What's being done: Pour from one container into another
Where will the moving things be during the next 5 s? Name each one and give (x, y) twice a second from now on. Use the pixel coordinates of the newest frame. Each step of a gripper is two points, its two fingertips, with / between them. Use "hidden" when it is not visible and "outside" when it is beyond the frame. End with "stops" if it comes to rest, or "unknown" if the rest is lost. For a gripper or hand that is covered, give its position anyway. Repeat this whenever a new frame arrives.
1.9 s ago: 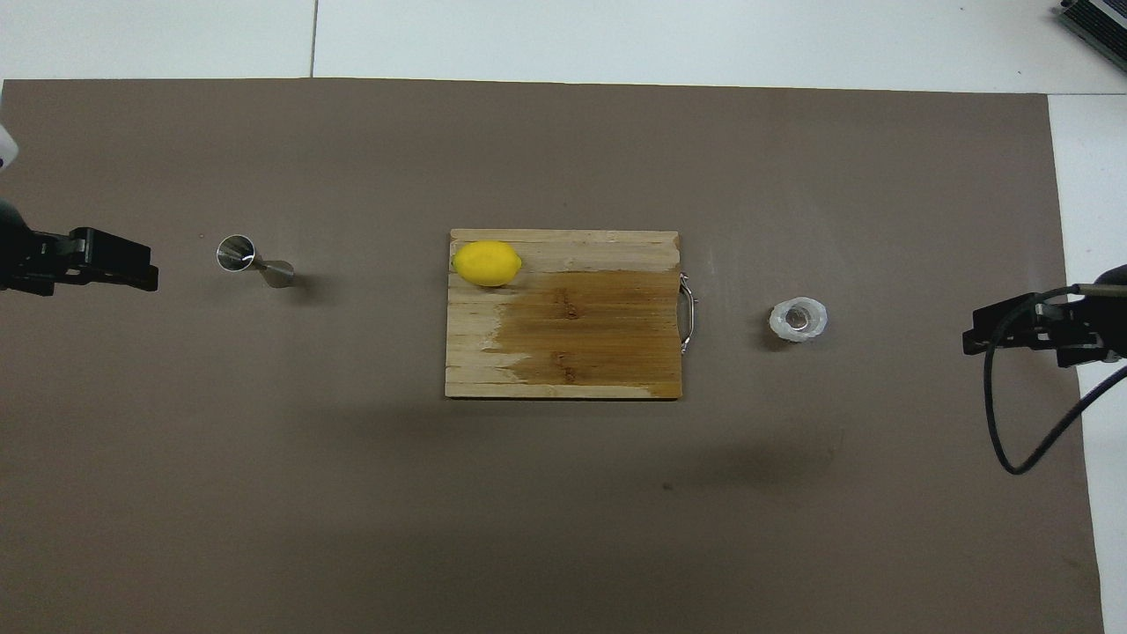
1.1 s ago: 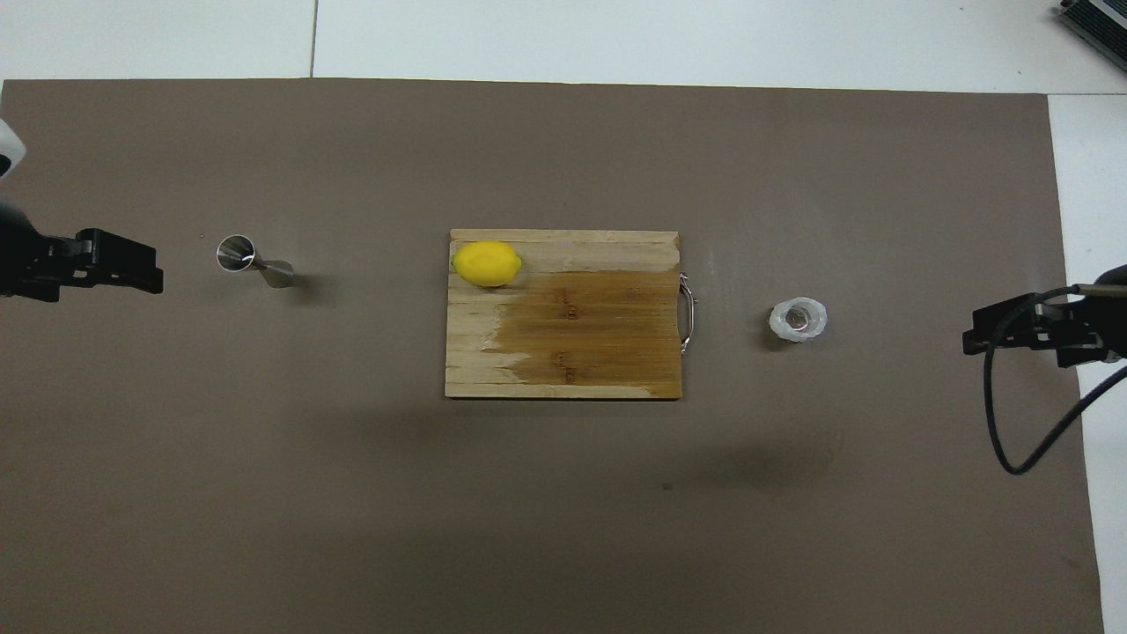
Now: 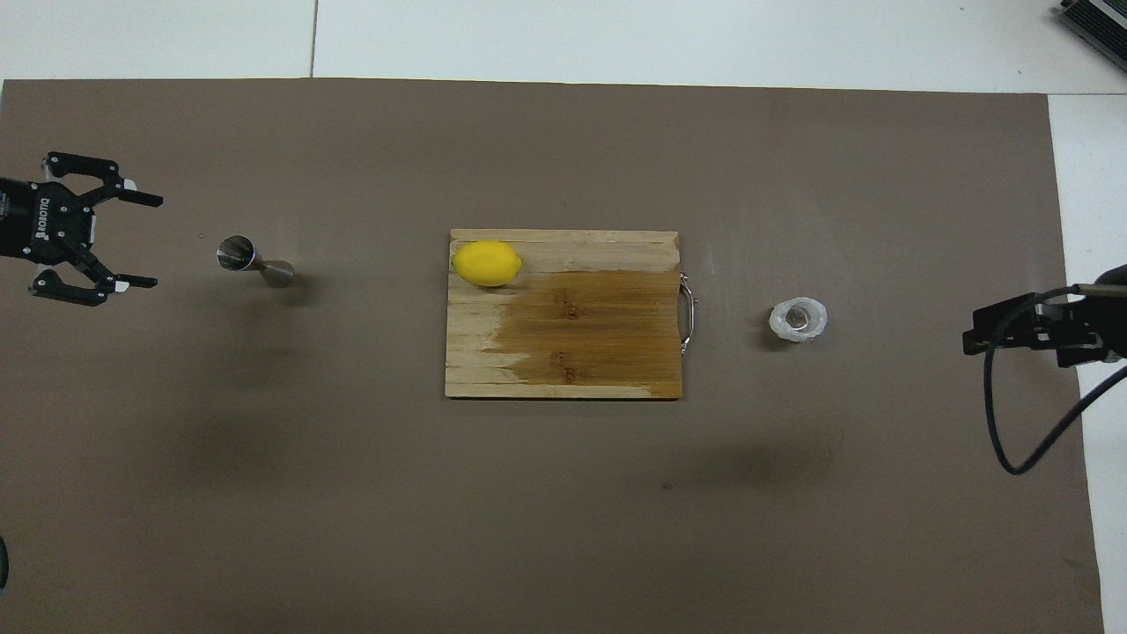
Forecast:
steel jigger: (255, 262) (255, 262) (255, 262) (255, 262) (255, 262) (255, 262) (255, 262) (255, 262) (255, 262) (260, 256) (306, 245)
robot's left gripper: (154, 203)/(149, 277) (143, 187)/(156, 251) (164, 195)/(181, 254) (185, 214)/(201, 271) (196, 229)/(214, 284) (202, 229)/(221, 283) (222, 235)/(243, 290) (239, 235)/(261, 291) (254, 248)/(267, 277) (260, 249)/(266, 263) (329, 227)/(334, 242)

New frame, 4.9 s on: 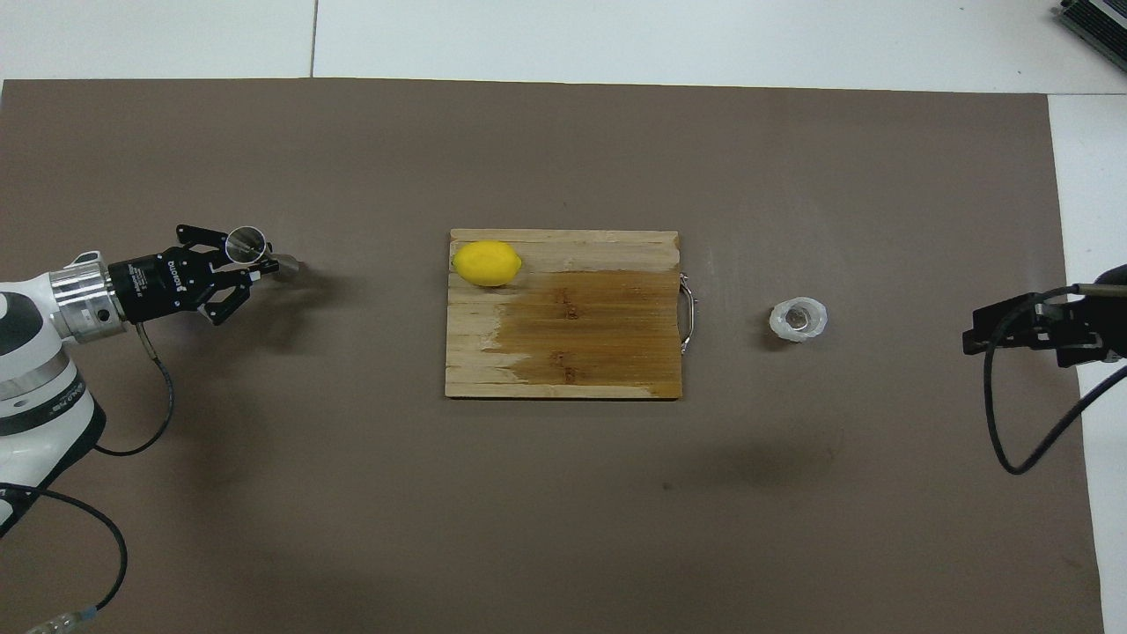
steel jigger: (262, 254) (420, 224) (502, 243) (572, 263) (585, 282) (579, 289) (568, 290) stops
robot's left gripper: (300, 233)/(305, 248) (429, 214)/(435, 230) (523, 226)/(529, 242) (575, 256)/(581, 271) (581, 273)/(588, 288) (573, 280)/(580, 294) (546, 255)/(570, 304) (511, 232)/(531, 297) (436, 225)/(445, 295) (335, 227)/(304, 287) (257, 235)/(183, 260)
robot's right gripper: (1059, 355)/(970, 343) (1059, 355)/(970, 343) (1057, 354)/(968, 343) (1048, 354)/(959, 344) (1033, 353)/(944, 345) (1029, 353)/(940, 348) (1027, 350)/(939, 352) (1023, 333)/(940, 345) (1001, 304)/(938, 352) (955, 278)/(923, 345) (867, 267)/(860, 330)

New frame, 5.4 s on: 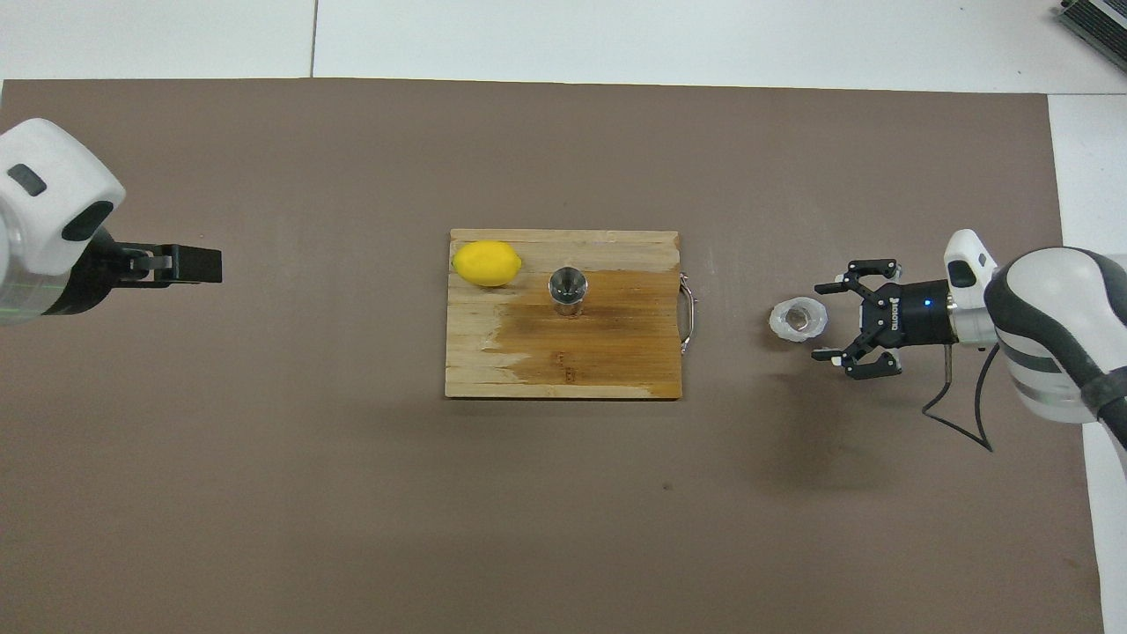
small clear glass cup: (798, 319) (798, 319) (794, 317) (759, 295) (682, 261) hidden hidden hidden hidden hidden hidden
robot's left gripper: (208, 267)/(111, 270) (171, 260)/(63, 257) (168, 281)/(60, 278) (163, 286)/(55, 284) stops
robot's right gripper: (816, 290)/(814, 351) (793, 295)/(792, 354) (785, 305)/(783, 336) (729, 270)/(725, 301) (680, 251)/(674, 284) (630, 261)/(623, 297) (623, 262)/(622, 300) (626, 253)/(628, 291) (626, 250)/(627, 289) (623, 247)/(623, 285) (614, 248)/(611, 287)

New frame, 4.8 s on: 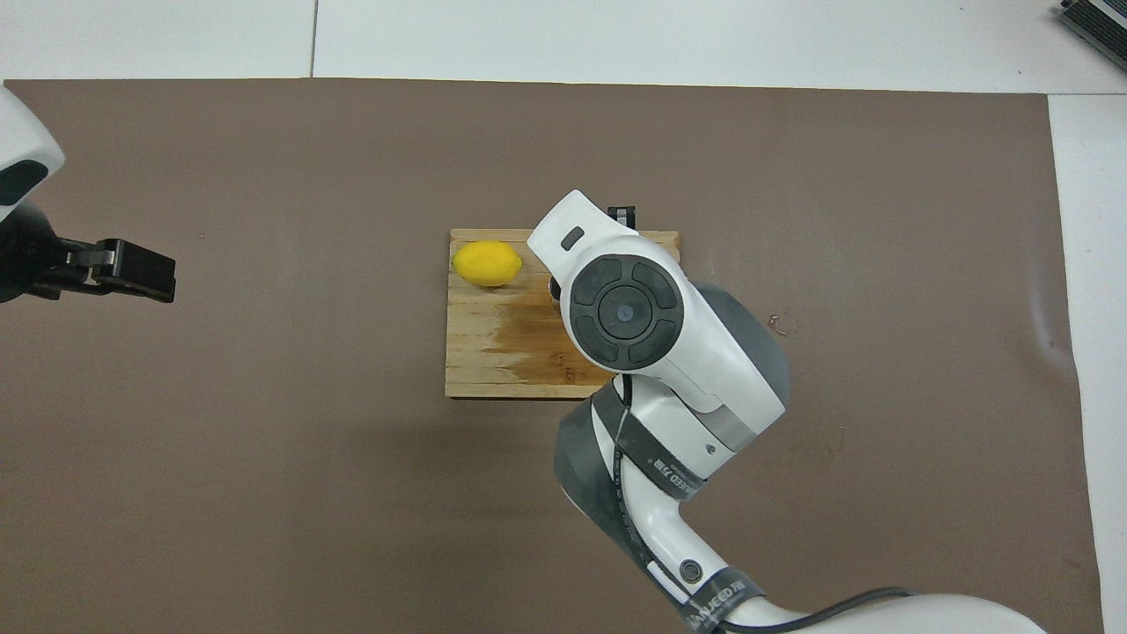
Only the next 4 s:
small clear glass cup: hidden (610, 245) (710, 255) (791, 297) (800, 326) stops
robot's right gripper: (611, 257)/(609, 295) (628, 233)/(622, 274) (709, 241)/(703, 279) (784, 279)/(780, 313) (795, 309)/(793, 341) (795, 297)/(792, 345) (827, 291)/(826, 358) (880, 308)/(857, 373) (958, 368)/(881, 392)

